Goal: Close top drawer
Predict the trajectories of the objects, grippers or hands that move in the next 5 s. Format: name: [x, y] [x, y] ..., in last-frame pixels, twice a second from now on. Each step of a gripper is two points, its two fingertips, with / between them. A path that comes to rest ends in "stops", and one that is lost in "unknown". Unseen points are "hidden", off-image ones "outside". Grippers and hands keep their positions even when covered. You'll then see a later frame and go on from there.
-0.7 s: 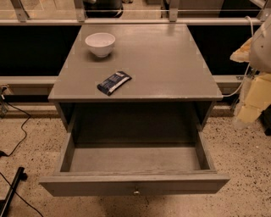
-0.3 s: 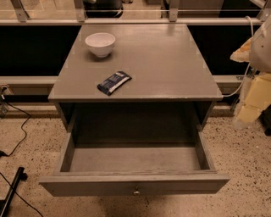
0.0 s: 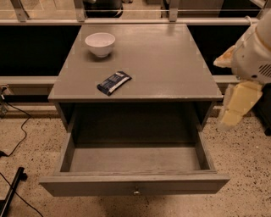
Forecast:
grey top drawer: [135, 150] [135, 150] [135, 150] [135, 150] [135, 150] [135, 150] [135, 150] [135, 150] [135, 150] [135, 149] [135, 144]
robot gripper with yellow fingers: [214, 64]/[221, 128] [189, 97]/[198, 157] [182, 125]/[190, 170] [185, 151]/[189, 176] [188, 177]/[188, 182] [185, 182]/[185, 186] [181, 186]/[181, 191] [179, 190]/[179, 194] [176, 191]/[176, 195] [169, 191]/[170, 195] [163, 184]/[163, 187]

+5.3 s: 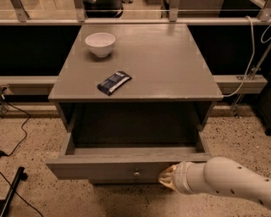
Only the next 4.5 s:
grey top drawer: [135, 140] [135, 134] [135, 128] [135, 123] [135, 120] stops
robot gripper with yellow fingers: [159, 177]/[159, 181] [158, 168]/[158, 171] [156, 160]/[156, 162] [154, 152]/[154, 155] [151, 147]/[151, 150] [145, 150]/[145, 153] [140, 152]/[140, 154] [137, 152]/[137, 155] [135, 150]/[135, 153] [136, 153]/[136, 156]

